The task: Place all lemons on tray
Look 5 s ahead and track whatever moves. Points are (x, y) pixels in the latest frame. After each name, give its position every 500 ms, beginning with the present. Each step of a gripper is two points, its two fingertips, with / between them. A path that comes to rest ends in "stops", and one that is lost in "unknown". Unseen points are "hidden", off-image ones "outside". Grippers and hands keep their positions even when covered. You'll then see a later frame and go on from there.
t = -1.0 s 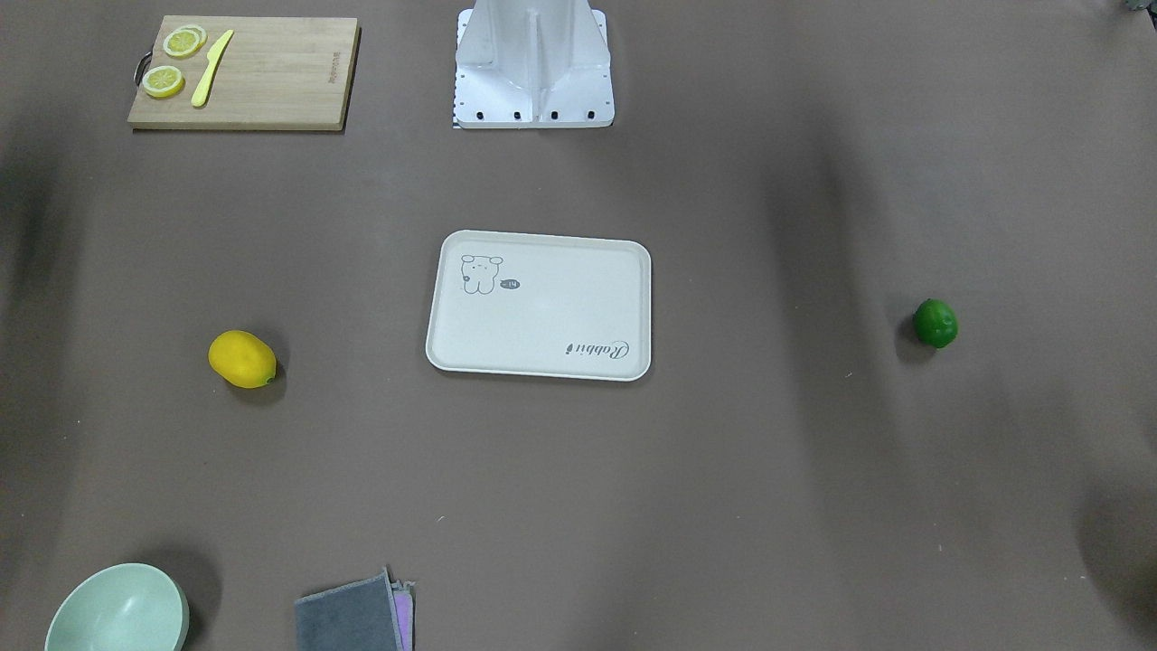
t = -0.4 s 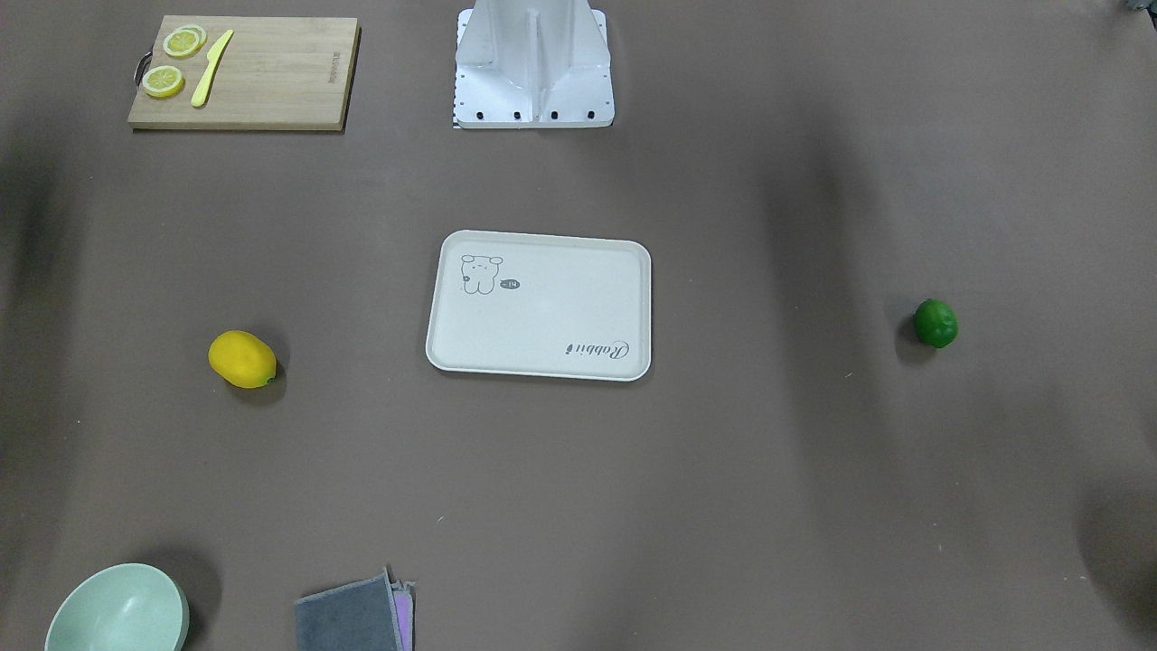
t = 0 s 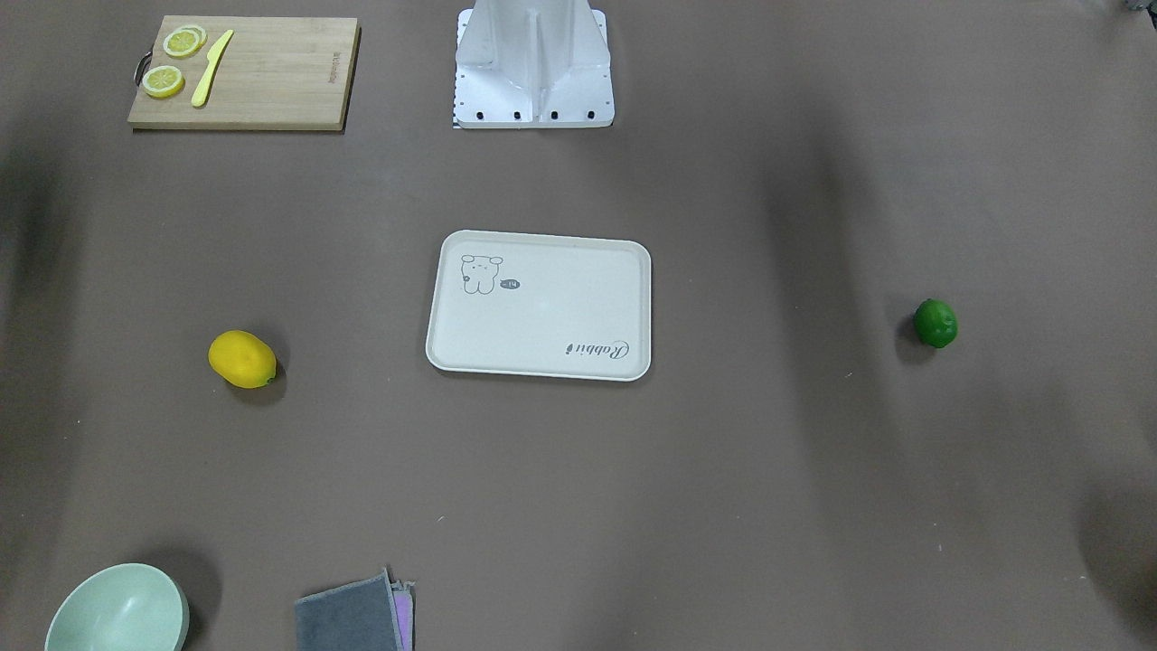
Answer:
yellow lemon: (242, 358) (242, 358) (242, 358) (242, 358) (242, 358) (242, 358) (242, 358) (242, 358) (242, 358) (256, 357) (299, 355)
green lime: (935, 324) (935, 324) (935, 324) (935, 324) (935, 324) (935, 324) (935, 324) (935, 324) (935, 324) (905, 320) (807, 306)
robot's left gripper: outside outside outside outside (1075, 270)/(1015, 278) (1005, 297)/(949, 301) (961, 307)/(904, 309) (961, 309)/(904, 311) (953, 322)/(898, 323) (931, 322)/(899, 322) (906, 311)/(874, 309)
robot's right gripper: outside outside outside (84, 321)/(3, 327) (193, 329)/(118, 344) (245, 334)/(177, 355) (261, 340)/(196, 363) (270, 347)/(206, 371) (273, 349)/(210, 373) (276, 349)/(220, 371) (289, 353)/(238, 375)

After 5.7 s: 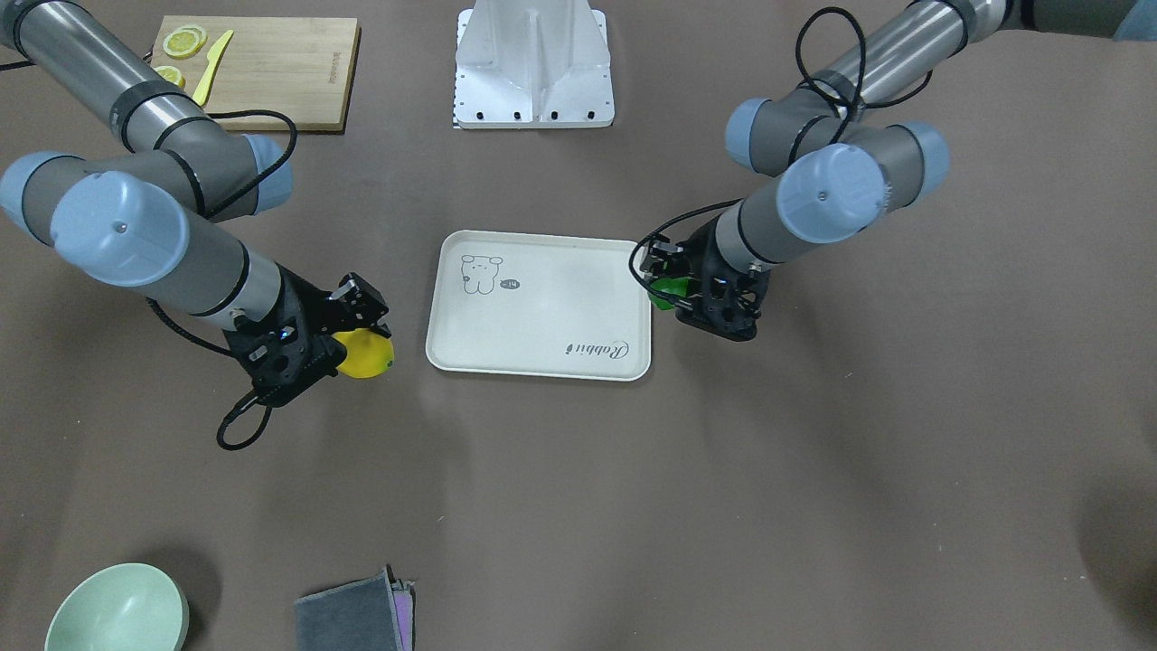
yellow lemon: (360, 351) (404, 334) (435, 322) (466, 311) (469, 318) stops
green lime: (671, 288) (626, 293) (605, 294) (584, 295) stops
robot's left gripper: (682, 292)/(650, 279) (604, 300)/(572, 288) (598, 295)/(561, 283) (614, 296)/(558, 279) (676, 278)/(611, 267) (910, 295)/(826, 282) outside/(1094, 280) outside outside outside outside
robot's right gripper: (381, 334)/(334, 369) (436, 301)/(398, 342) (470, 288)/(437, 331) (482, 287)/(449, 332) (455, 307)/(409, 361) (321, 321)/(264, 370) (171, 338)/(103, 371) (30, 352)/outside outside outside outside

